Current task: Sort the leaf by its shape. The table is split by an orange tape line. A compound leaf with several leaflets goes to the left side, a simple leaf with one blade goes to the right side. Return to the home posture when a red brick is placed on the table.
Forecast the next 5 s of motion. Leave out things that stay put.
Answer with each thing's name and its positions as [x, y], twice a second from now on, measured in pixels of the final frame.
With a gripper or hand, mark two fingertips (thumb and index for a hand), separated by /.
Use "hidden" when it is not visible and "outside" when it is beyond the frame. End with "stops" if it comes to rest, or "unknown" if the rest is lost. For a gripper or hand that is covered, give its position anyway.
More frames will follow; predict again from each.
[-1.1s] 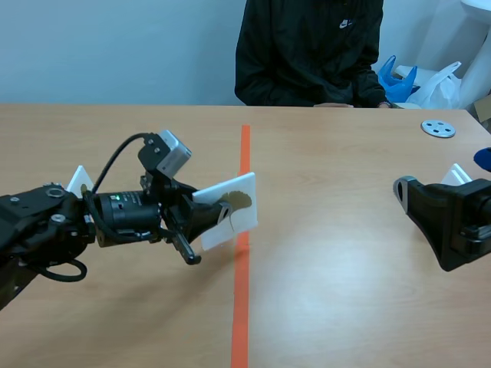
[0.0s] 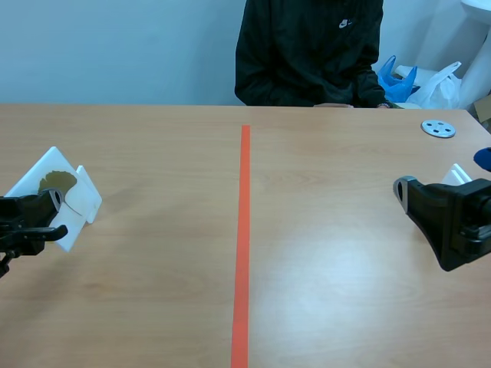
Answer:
white card with fan-shaped leaf: [51, 199] [44, 227] [41, 236] [54, 238] stops
red and green brick flower: hidden hidden hidden hidden hidden [378, 54] [355, 59] [316, 68] [278, 98] [240, 215] [246, 224]
hand on the left: outside outside outside outside outside [370, 67]/[374, 76] [345, 70]/[352, 81] [304, 74]/[316, 89] [272, 102]/[275, 115] [273, 224]/[209, 213] [280, 235]/[206, 218]
hand on the right: outside [420, 90]/[418, 100] [371, 89]/[377, 96] outside outside [376, 38]/[387, 50] [363, 43]/[369, 58] [342, 50]/[340, 71] [325, 56]/[317, 81] outside outside
robot's left gripper: [51, 194]/[52, 193] [39, 222]/[40, 222] [37, 232]/[39, 232] [44, 233]/[52, 232] [25, 202]/[76, 199] [31, 107]/[105, 127] [69, 151]/[138, 183] [85, 174]/[149, 202] [84, 174]/[148, 202] [106, 183]/[168, 212] [107, 181]/[168, 208]

